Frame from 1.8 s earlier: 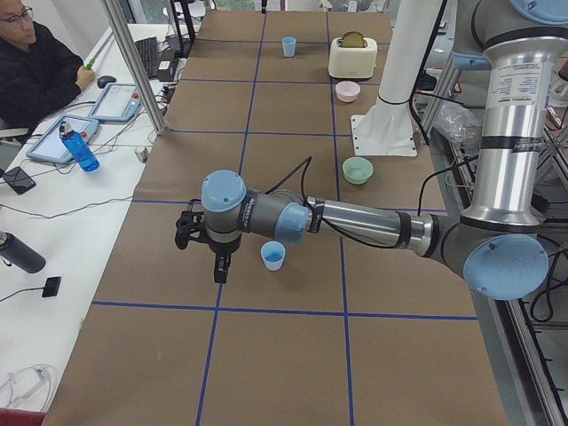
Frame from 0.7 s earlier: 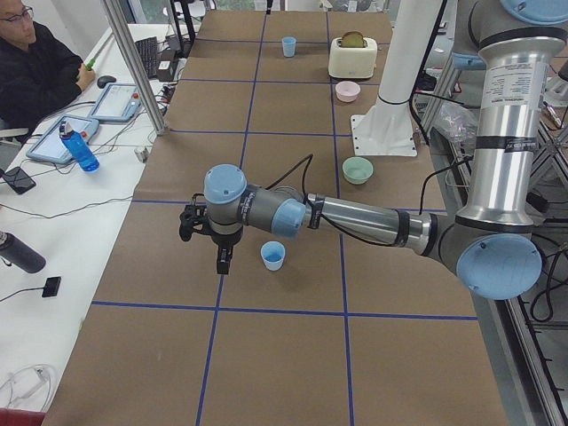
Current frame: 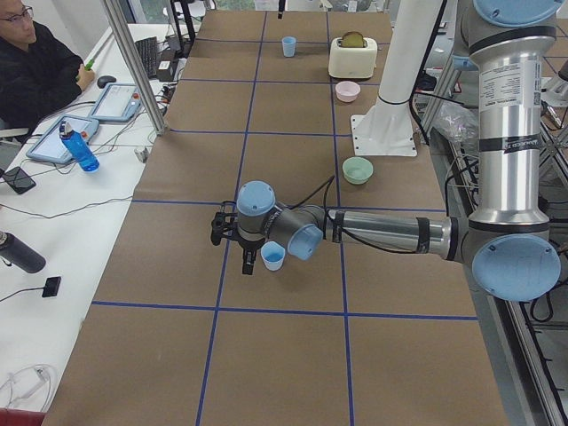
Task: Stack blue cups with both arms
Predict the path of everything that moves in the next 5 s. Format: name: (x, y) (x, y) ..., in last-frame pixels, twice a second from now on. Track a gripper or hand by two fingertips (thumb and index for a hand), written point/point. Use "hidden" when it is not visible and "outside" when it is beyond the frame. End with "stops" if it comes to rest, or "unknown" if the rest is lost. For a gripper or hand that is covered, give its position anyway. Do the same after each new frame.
light blue cup: (273, 256) (273, 256) (273, 256) (274, 256) (274, 256) (273, 254) (270, 246) (263, 206) (263, 170) (262, 133) (262, 130)
hand on the right: outside outside outside outside outside outside (39, 25)/(37, 18) (31, 20)/(28, 10) stops
robot's left gripper: (247, 270)/(251, 243) (257, 273)/(262, 247) (261, 276)/(266, 250) (264, 275)/(270, 250) (266, 274)/(272, 251) (269, 267)/(270, 260) (267, 255)/(267, 254) (255, 202)/(255, 202) (252, 157)/(252, 156) (260, 138)/(260, 138) (261, 137)/(261, 136)
robot's right gripper: (280, 21)/(281, 15) (280, 21)/(281, 15) (280, 21)/(281, 15) (280, 20)/(281, 15) (280, 20)/(281, 15) (280, 20)/(281, 15) (280, 20)/(280, 15) (281, 26)/(282, 20) (283, 33)/(284, 26) (287, 38)/(287, 31) (290, 42)/(290, 35)

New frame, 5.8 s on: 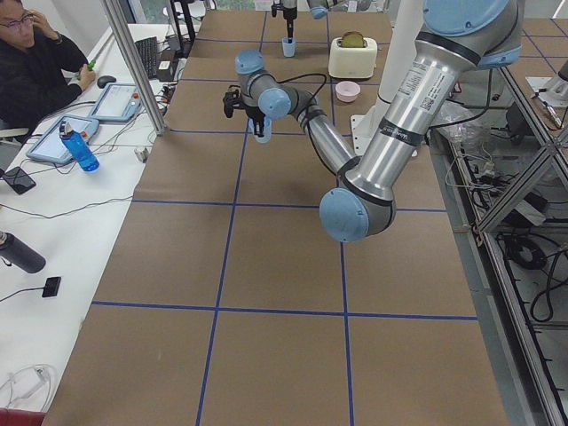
light blue cup: (262, 130) (262, 126) (263, 123) (270, 123) (278, 124) (287, 127) stops
light blue cup: (288, 47) (284, 44) (279, 41) (268, 36) (255, 31) (251, 29) (248, 28) (246, 26) (243, 25) (253, 39) (262, 53)
hand on the right: (29, 20)/(26, 12) (37, 23)/(35, 15) (45, 26)/(44, 18) (45, 26)/(44, 18) (43, 25)/(41, 17) (42, 25)/(40, 17) (40, 28)/(37, 20) (38, 30)/(35, 23) (35, 33)/(32, 26) outside outside
robot's left gripper: (261, 137)/(261, 136) (261, 136)/(261, 135) (262, 130)/(262, 130) (268, 129)/(268, 129) (278, 130)/(278, 130) (287, 133)/(287, 132) (287, 131)/(287, 131) (287, 134)/(287, 126) (275, 134)/(276, 118) (246, 151)/(251, 133) (226, 184)/(235, 164)
robot's right gripper: (291, 45)/(290, 38) (288, 44)/(288, 43) (281, 40)/(281, 39) (265, 33)/(265, 33) (255, 28)/(256, 28) (253, 27)/(254, 27) (253, 26)/(253, 26) (252, 26)/(252, 26) (246, 23)/(246, 23) (250, 35)/(251, 35) (259, 50)/(260, 49)

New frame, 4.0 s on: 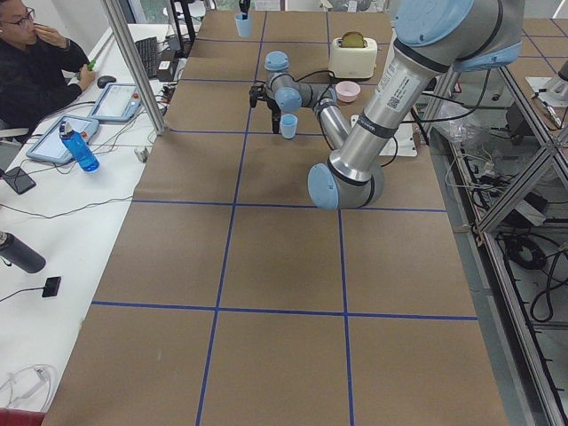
light blue cup: (243, 25) (253, 39) (262, 52) (271, 66) (278, 76) (281, 85) (281, 93) (284, 99) (288, 105) (291, 109) (291, 110)
robot's left gripper: (275, 134)/(277, 118) (247, 151)/(252, 132) (226, 183)/(235, 163) (220, 208)/(230, 186) (219, 215)/(229, 193) (219, 217)/(229, 195) stops
robot's right gripper: (246, 23)/(246, 22) (250, 35)/(250, 34) (259, 49)/(259, 49) (275, 64)/(275, 63) (284, 74)/(284, 73) (283, 82)/(284, 81) (284, 90)/(284, 90) (286, 96)/(286, 95) (291, 101)/(291, 100) (294, 105)/(294, 104) (294, 106)/(294, 106)

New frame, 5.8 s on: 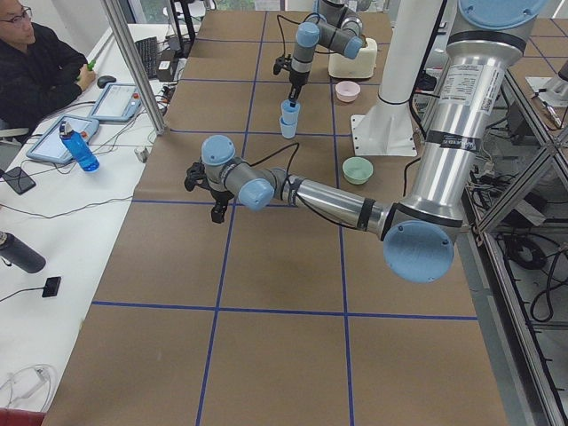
robot's left gripper: (221, 220)/(230, 198) (221, 220)/(230, 198) (221, 220)/(231, 197) (221, 219)/(231, 197) (221, 221)/(231, 199) (222, 232)/(232, 208) (224, 249)/(236, 223) (226, 261)/(238, 233) (227, 265)/(238, 237) (223, 271)/(234, 242) (220, 274)/(230, 243)
robot's right gripper: (293, 108)/(293, 108) (291, 109)/(292, 109) (287, 109)/(289, 106) (279, 103)/(284, 92) (258, 61)/(262, 51) (255, 26)/(255, 15) (259, 12)/(258, 3) (262, 11)/(261, 2) (262, 12)/(261, 4) (264, 15)/(263, 8) (264, 15)/(264, 8)

